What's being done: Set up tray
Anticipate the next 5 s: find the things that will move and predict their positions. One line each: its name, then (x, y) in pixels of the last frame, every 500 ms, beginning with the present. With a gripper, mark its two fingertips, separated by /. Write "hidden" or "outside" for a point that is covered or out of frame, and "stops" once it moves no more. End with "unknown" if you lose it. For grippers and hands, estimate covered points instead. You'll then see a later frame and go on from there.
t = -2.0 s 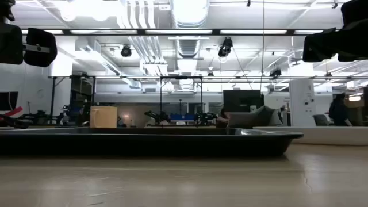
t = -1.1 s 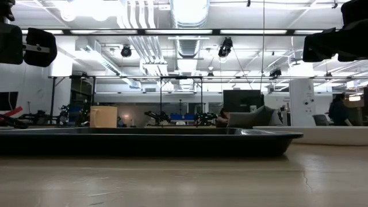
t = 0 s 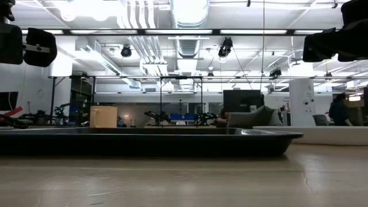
robot's left gripper: outside outside outside outside outside outside outside outside (38, 44)/(20, 43) (79, 25)/(73, 23) (93, 30)/(91, 29)

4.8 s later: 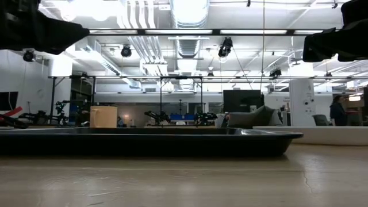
robot's left gripper: (88, 32)/(86, 31) (97, 35)/(98, 34) (98, 39)/(99, 38) (97, 56)/(100, 56) (100, 84)/(103, 85) (102, 84)/(105, 84) (109, 86)/(115, 89) (102, 93)/(108, 95) (96, 102)/(101, 105) (99, 112)/(102, 116) (102, 112)/(102, 112)

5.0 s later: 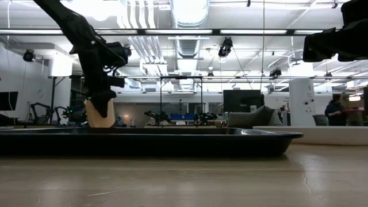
beige mug: (100, 113) (108, 107) (107, 103) (92, 112) (87, 116) (87, 116) (88, 116) (91, 116) stops
robot's left gripper: (102, 112)/(102, 112) (109, 106)/(109, 106) (106, 97)/(106, 97) (91, 108)/(91, 108) (89, 111)/(88, 111) (89, 111)/(88, 111) (92, 107)/(91, 107) (94, 101)/(93, 101) (95, 88)/(94, 88) (109, 78)/(109, 78) (115, 74)/(114, 73)

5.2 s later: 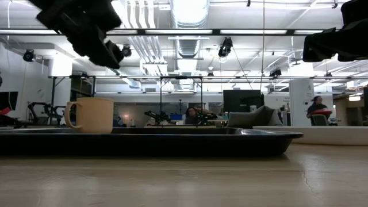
robot's left gripper: (120, 57)/(119, 56) (94, 16)/(93, 15) (78, 3)/(76, 2) (70, 13)/(68, 12) (74, 35)/(72, 35) (76, 42)/(74, 42) stops
robot's right gripper: (310, 41)/(305, 42) (310, 41)/(305, 42) (310, 41)/(305, 42) (310, 41)/(305, 42) (310, 41)/(305, 42) (310, 41)/(305, 42) (310, 41)/(305, 42) (309, 26)/(304, 26) outside outside (293, 1)/(288, 6)

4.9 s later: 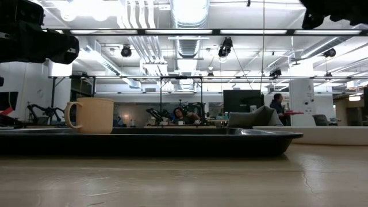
white plate: (320, 136) (320, 136) (320, 136) (320, 136) (320, 136) (320, 136) (320, 136) (320, 136) (320, 136) (321, 135) (325, 128)
robot's right gripper: outside (301, 25)/(298, 31) outside/(342, 5) (348, 6)/(342, 14) outside outside outside outside outside outside outside

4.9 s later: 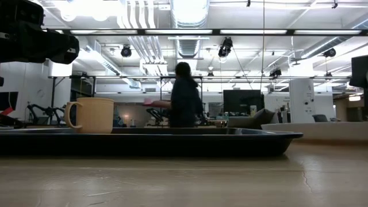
white plate: (327, 132) (320, 115) (309, 98) (262, 84) (200, 80) (130, 91) (110, 105) (91, 119) (71, 132) (73, 134) (75, 136)
robot's right gripper: outside outside (366, 88)/(366, 88) (317, 79)/(317, 79) (241, 73)/(241, 73) (195, 102)/(195, 102) (152, 130)/(151, 130) (148, 131)/(148, 131) (145, 135)/(145, 135) (145, 133)/(139, 128) (160, 128)/(152, 122)

